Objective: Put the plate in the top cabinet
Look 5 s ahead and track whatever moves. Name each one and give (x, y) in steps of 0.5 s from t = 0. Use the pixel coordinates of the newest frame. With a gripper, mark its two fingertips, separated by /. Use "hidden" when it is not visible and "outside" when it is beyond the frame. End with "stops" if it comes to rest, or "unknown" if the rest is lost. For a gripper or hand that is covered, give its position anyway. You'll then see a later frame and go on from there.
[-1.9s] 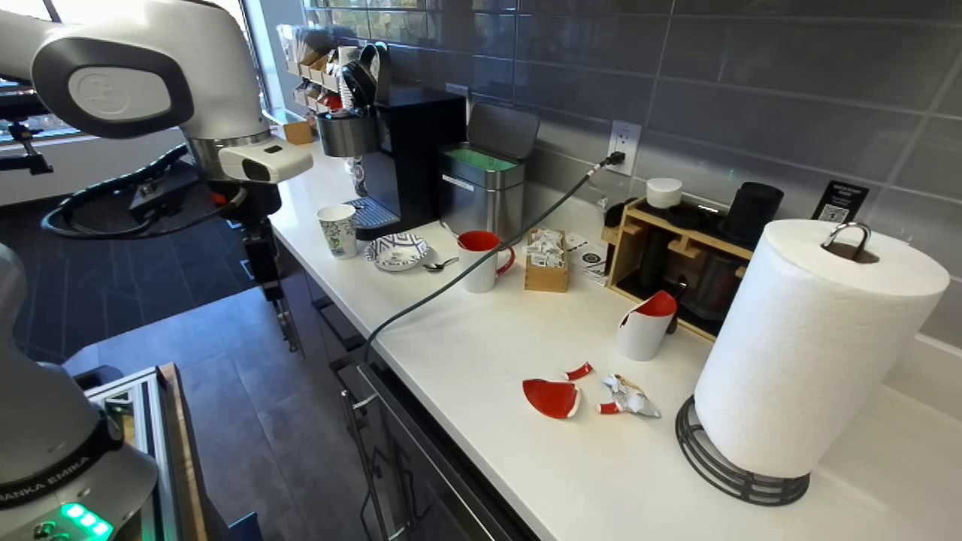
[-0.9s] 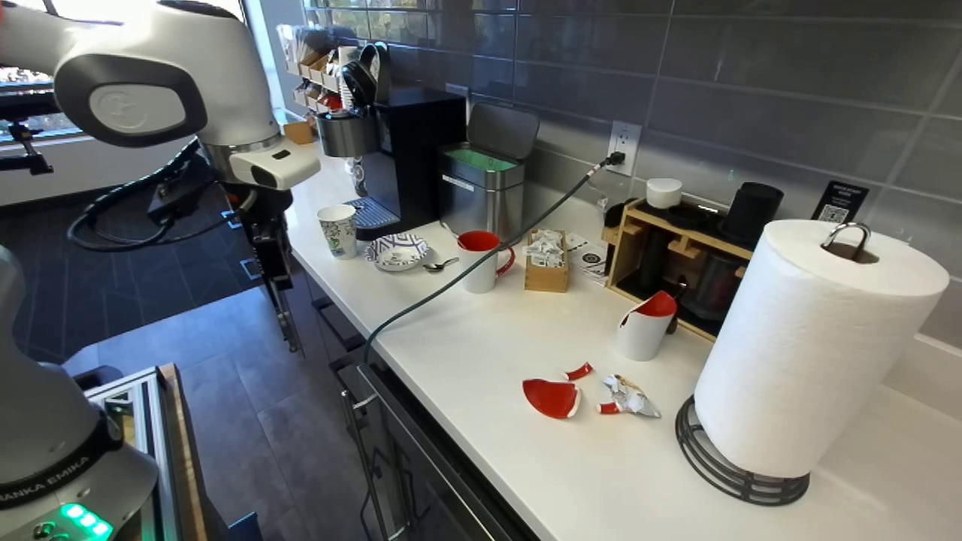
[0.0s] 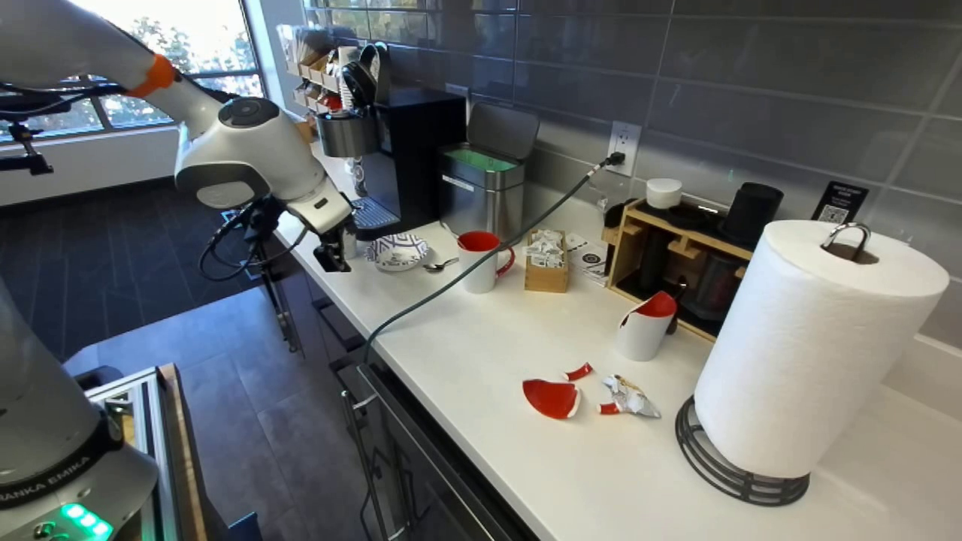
gripper: (347, 269)/(353, 234) (352, 271)/(359, 236) (366, 255)/(373, 219) (371, 270)/(378, 234) (381, 272)/(389, 236) (392, 275)/(397, 251) (395, 273)/(398, 255) (387, 278)/(392, 243) (379, 264)/(381, 237) (382, 263)/(384, 241) (385, 269)/(388, 241)

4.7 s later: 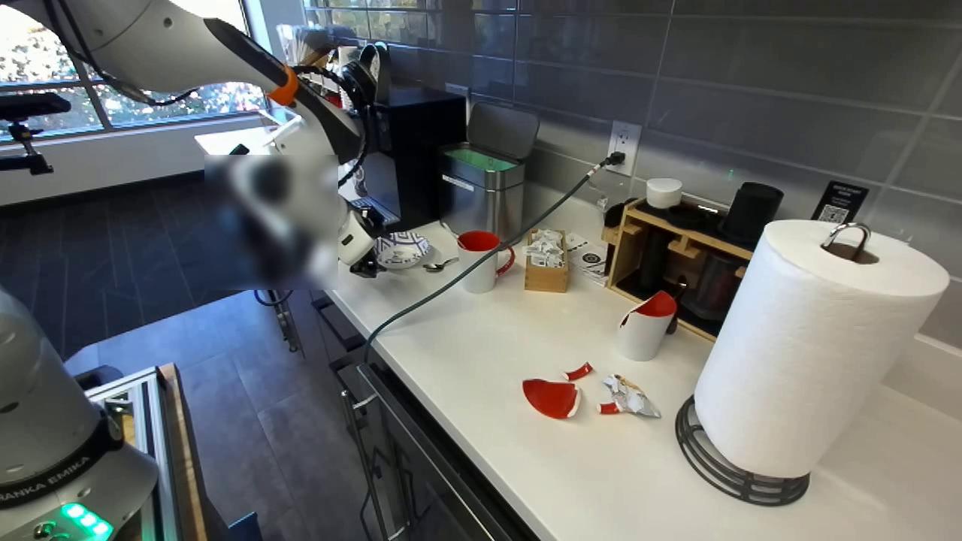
blue and white patterned paper plate: (400, 251) (400, 251) (400, 249) (397, 234) (394, 218) (396, 204) (399, 189) (414, 183) (442, 175) (470, 167) (487, 157)
gripper: (382, 269)/(386, 238) (387, 268)/(391, 244) (393, 266)/(395, 252) (394, 259)/(394, 258) (387, 234)/(387, 233) (378, 206)/(378, 205) (373, 200)/(373, 199) (384, 196)/(384, 195) (412, 158)/(412, 157) (444, 182)/(444, 181) (458, 172)/(458, 170)

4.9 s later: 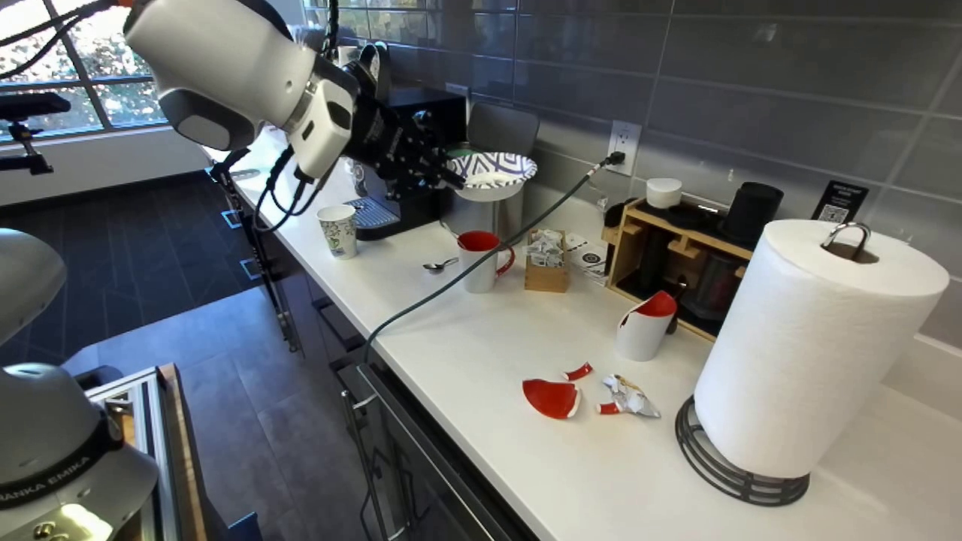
blue and white patterned paper plate: (490, 174) (465, 46) (427, 0) hidden hidden hidden hidden hidden hidden (2, 3) (0, 0)
gripper: (459, 182)/(460, 180) (416, 38)/(417, 35) outside outside outside outside outside outside outside outside outside

